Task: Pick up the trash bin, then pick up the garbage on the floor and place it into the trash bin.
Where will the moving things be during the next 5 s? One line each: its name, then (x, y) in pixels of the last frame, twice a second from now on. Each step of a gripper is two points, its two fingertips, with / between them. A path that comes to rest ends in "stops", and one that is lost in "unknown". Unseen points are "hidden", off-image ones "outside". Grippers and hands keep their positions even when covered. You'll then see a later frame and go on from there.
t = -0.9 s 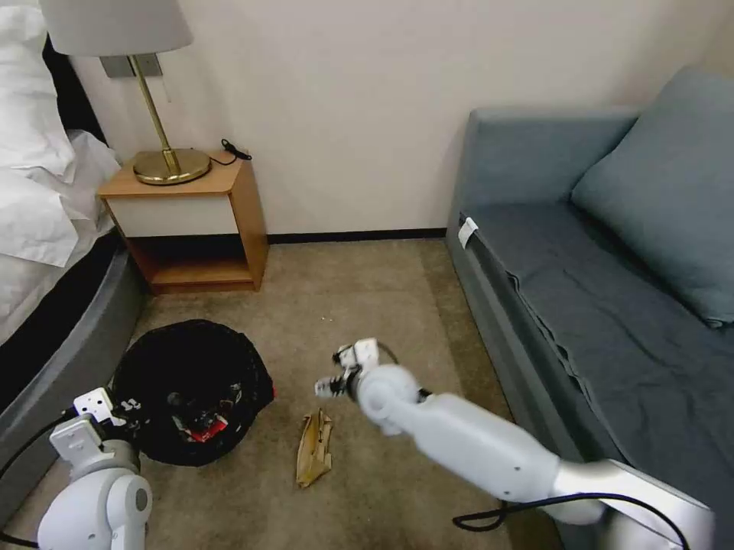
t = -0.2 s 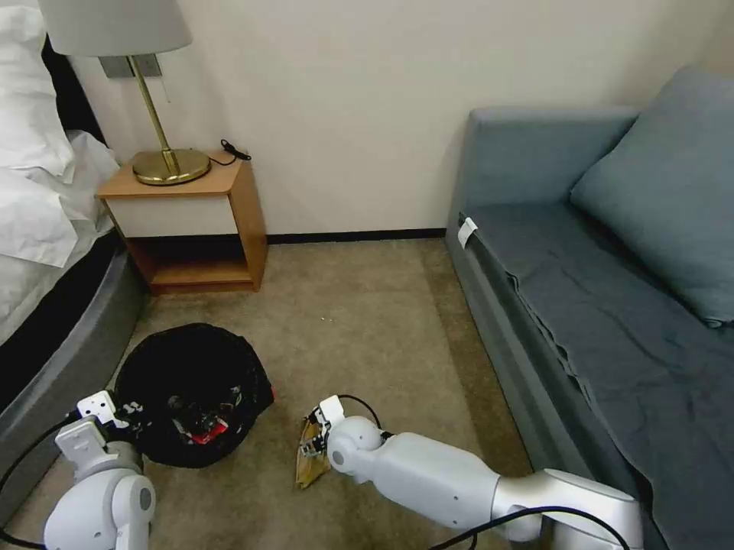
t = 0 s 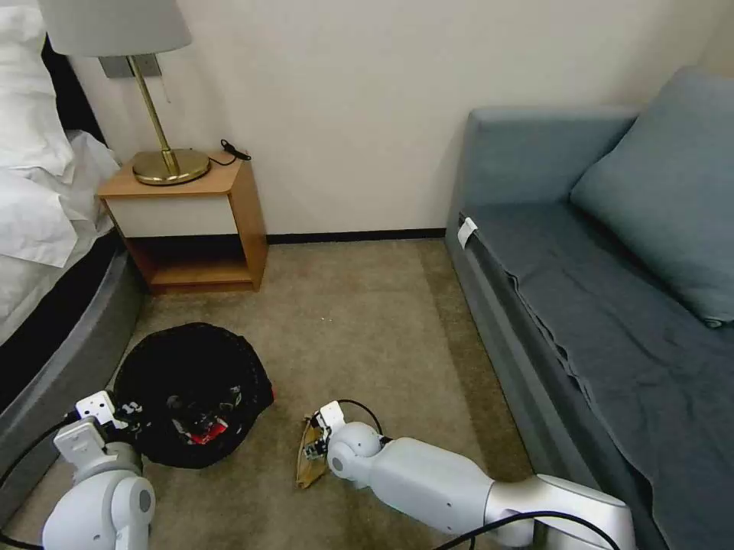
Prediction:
trash bin with black liner: (193, 395) (193, 395) (194, 395) (195, 394) (198, 395) (208, 397) (213, 396) (218, 398) (226, 405) (227, 411) (227, 418)
crumpled brown paper bag: (313, 449) (315, 448) (318, 447) (322, 438) (322, 386) (267, 352) (232, 376) (240, 407) (249, 413) (249, 416) (249, 419)
robot's left gripper: (124, 401)/(126, 400) (123, 401)/(125, 400) (125, 399)/(126, 399) (126, 400)/(127, 399) (130, 400)/(131, 400) (143, 401)/(144, 401) (150, 400)/(151, 399) (156, 404)/(157, 403) (170, 431)/(172, 430) (155, 436)/(171, 422) (126, 405)/(170, 383)
robot's right gripper: (344, 427)/(310, 447) (337, 431)/(319, 440) (324, 431)/(324, 431) (321, 427)/(321, 427) (332, 384)/(332, 384) (269, 317)/(269, 317) (211, 372)/(211, 372) (235, 357)/(206, 370) (271, 326)/(219, 345) (279, 329)/(228, 347) (290, 320)/(240, 336)

